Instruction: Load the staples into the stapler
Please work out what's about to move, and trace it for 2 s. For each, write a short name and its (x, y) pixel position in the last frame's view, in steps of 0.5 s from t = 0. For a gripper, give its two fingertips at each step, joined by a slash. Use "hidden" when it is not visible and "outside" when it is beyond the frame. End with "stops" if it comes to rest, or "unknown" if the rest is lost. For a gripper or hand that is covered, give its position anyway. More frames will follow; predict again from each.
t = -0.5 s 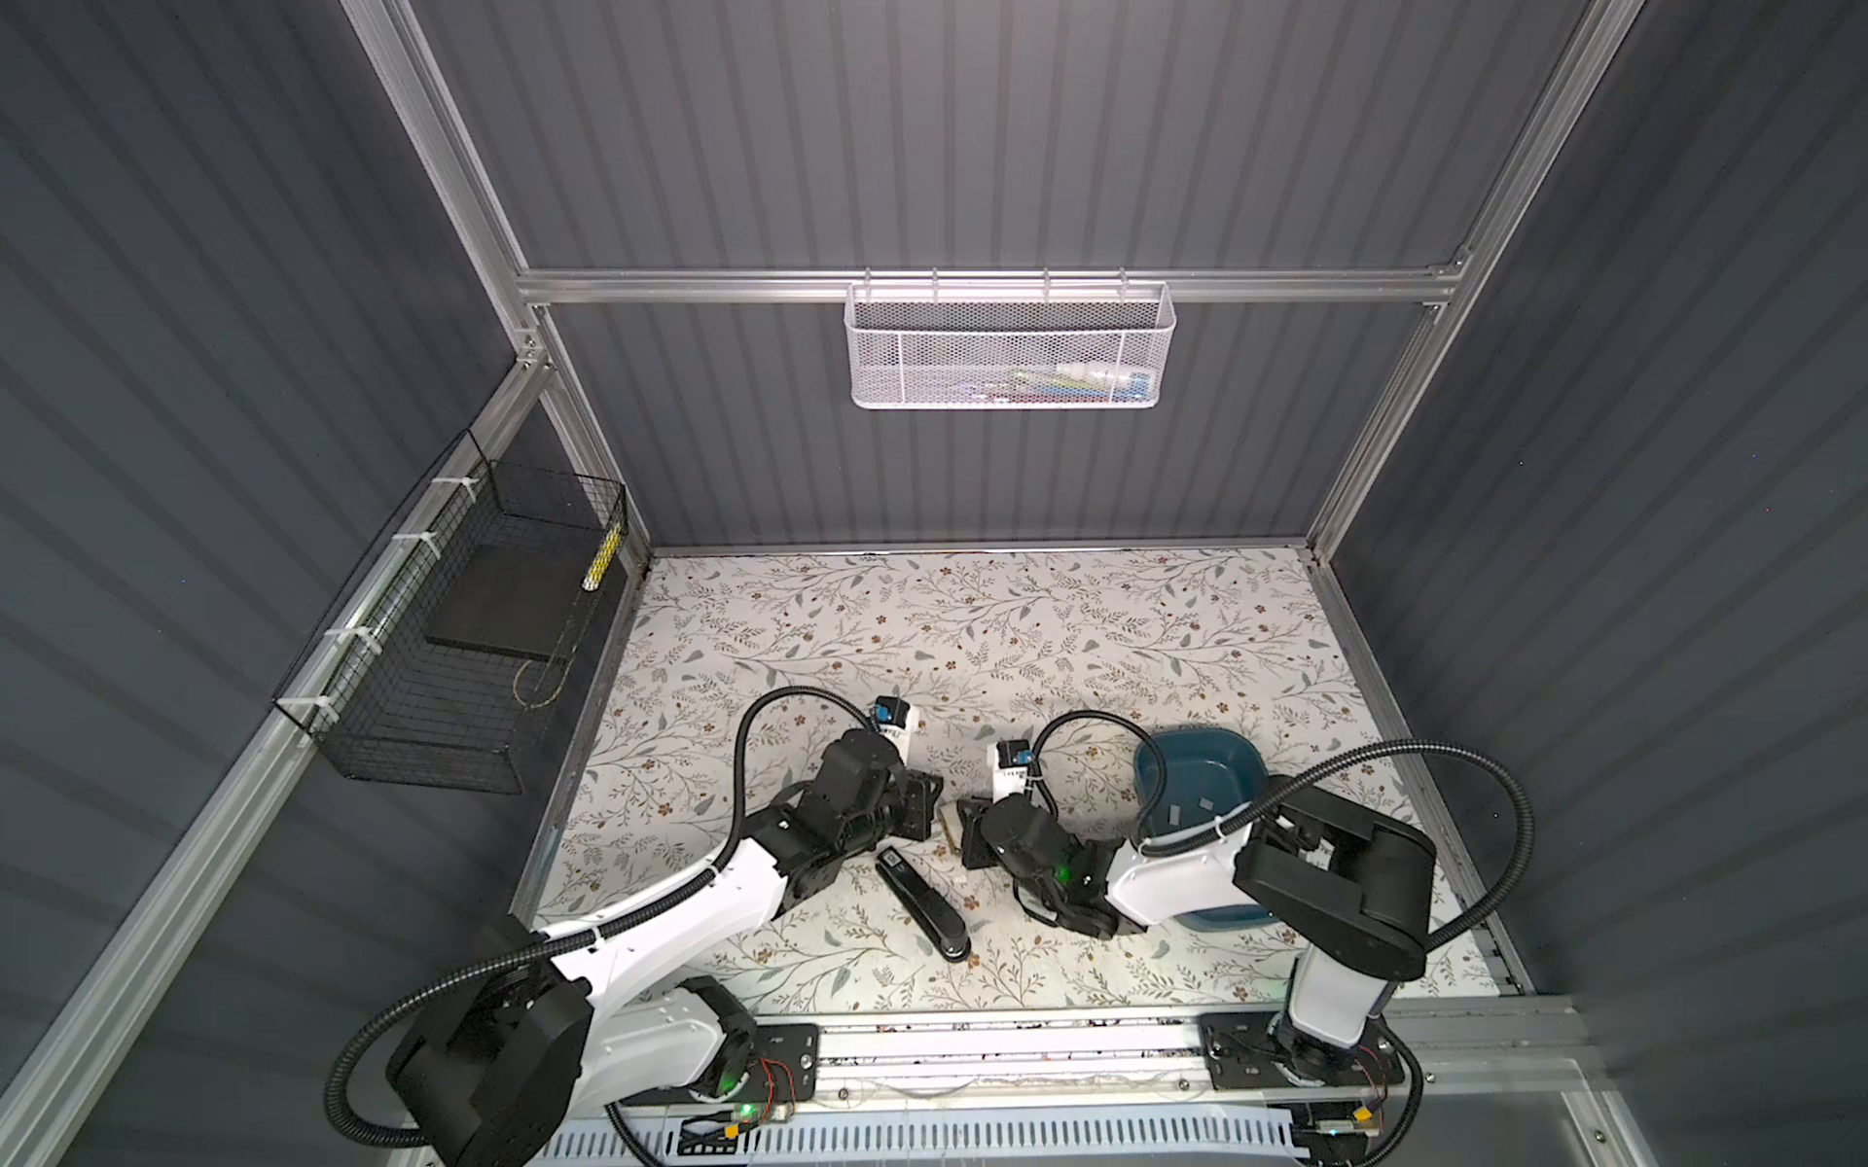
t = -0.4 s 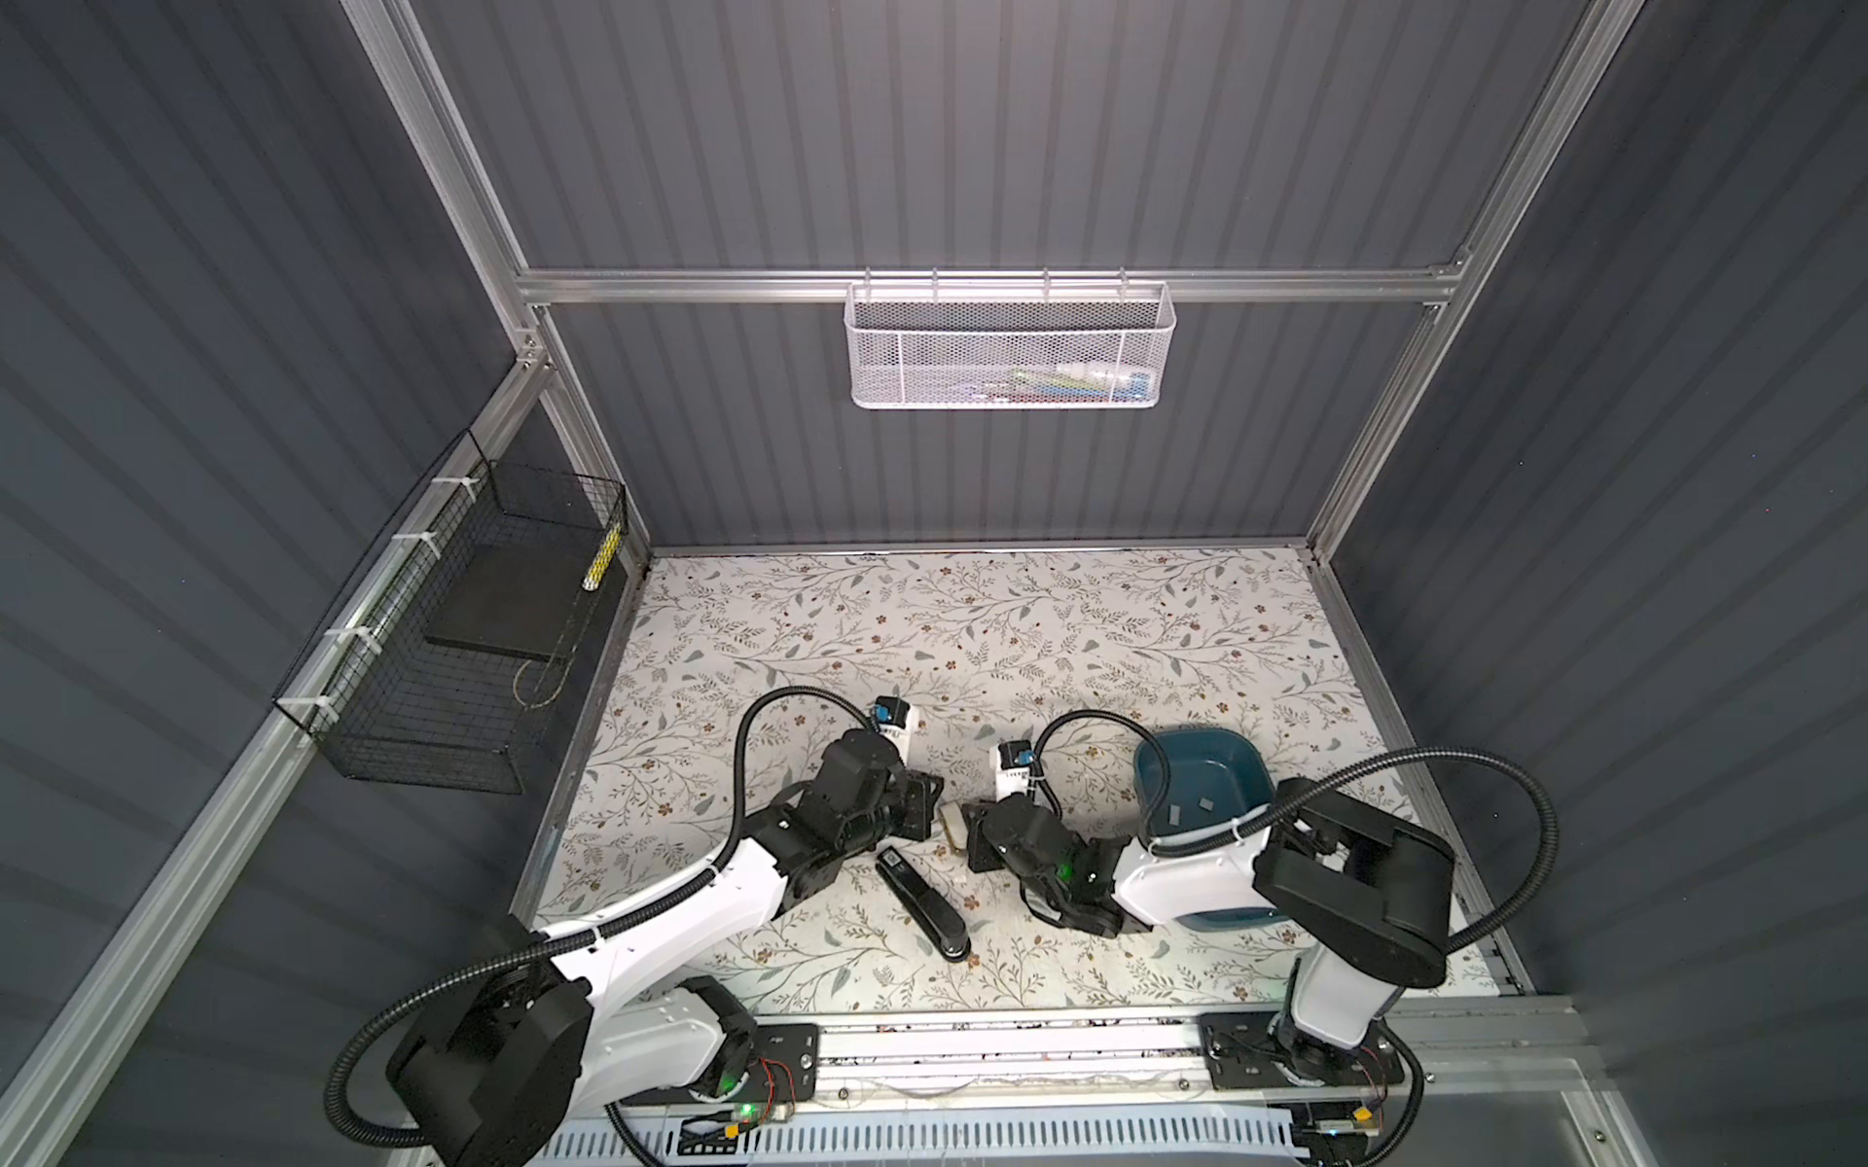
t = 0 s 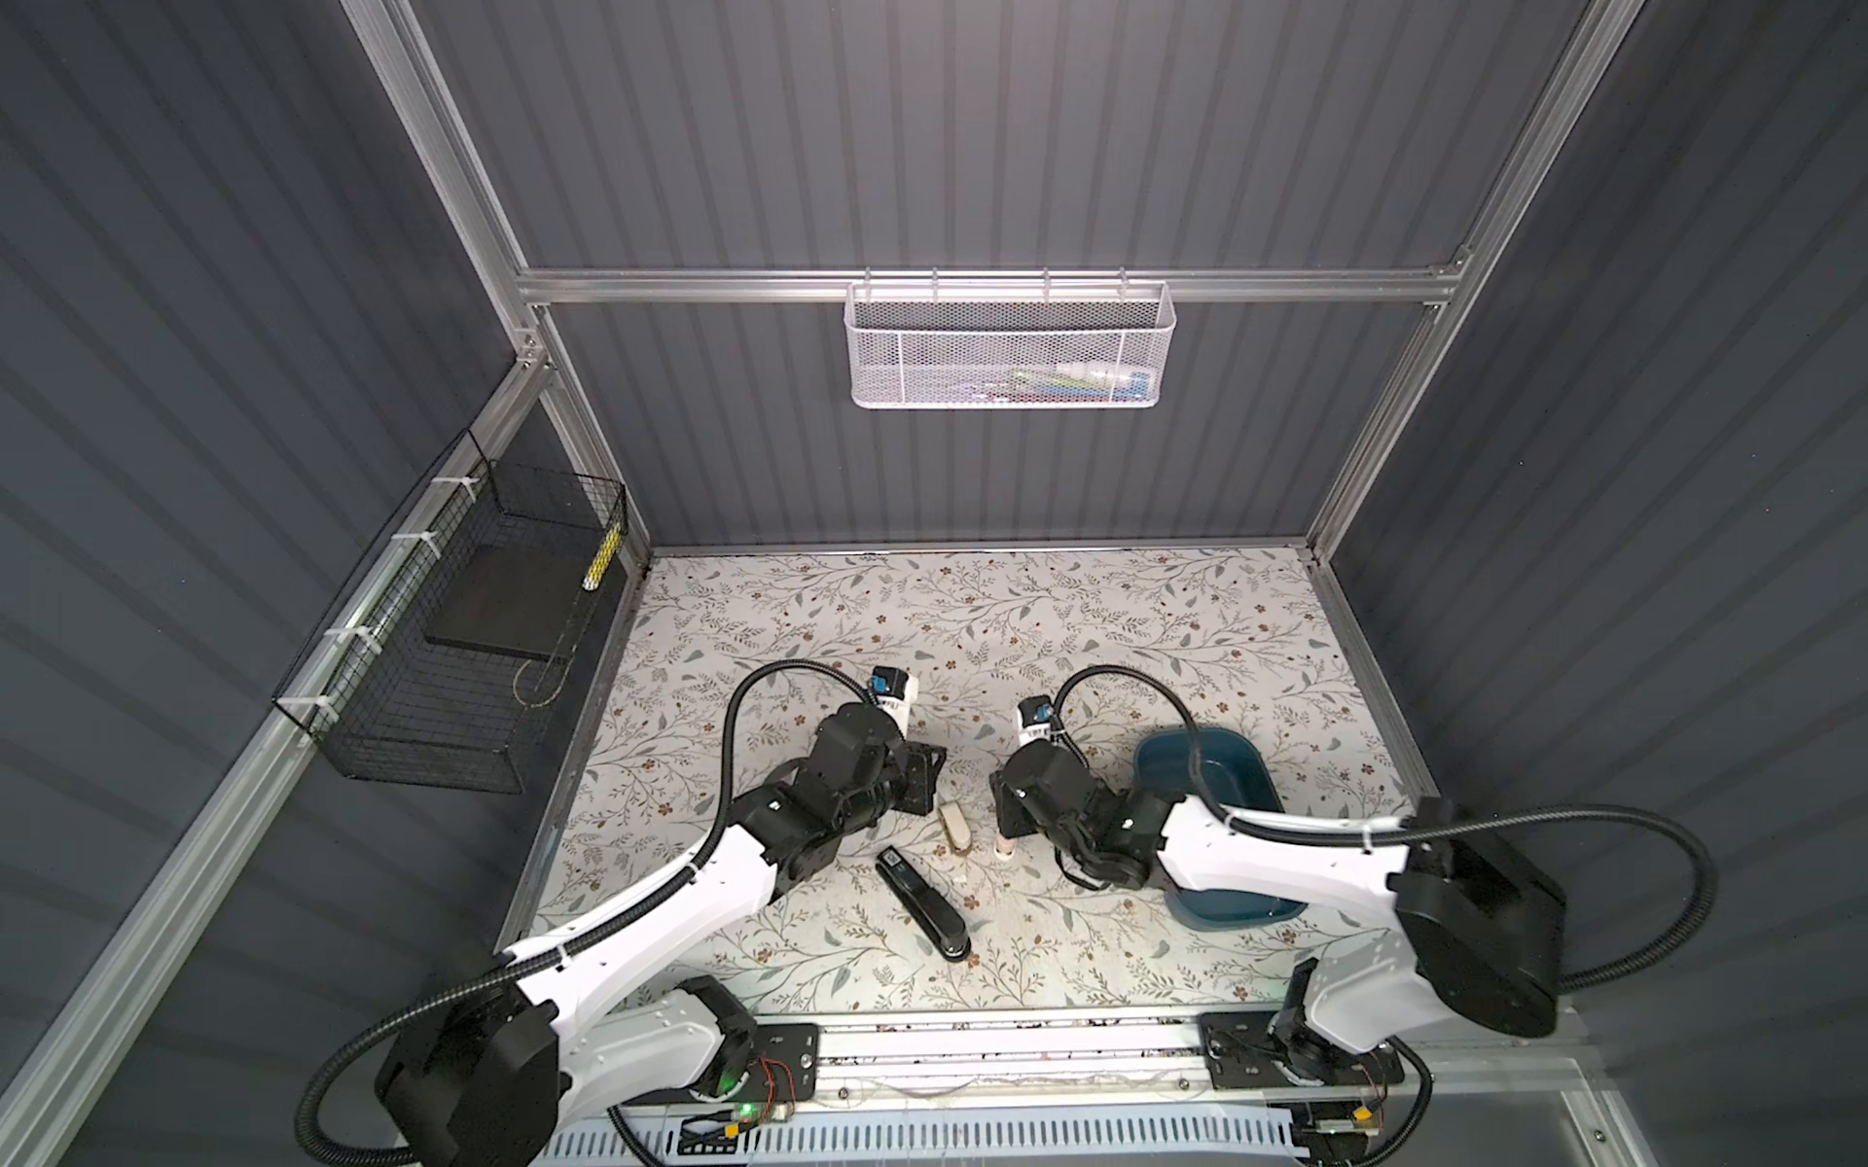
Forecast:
robot's left gripper: (925, 750)/(944, 753) (781, 727)/(863, 722) (668, 796)/(745, 777) (685, 744)/(758, 727) (713, 725)/(783, 715)
robot's right gripper: (992, 779)/(1023, 773) (1203, 672)/(1284, 693) (1231, 718)/(1303, 733) (1225, 693)/(1297, 705) (1225, 690)/(1298, 702)

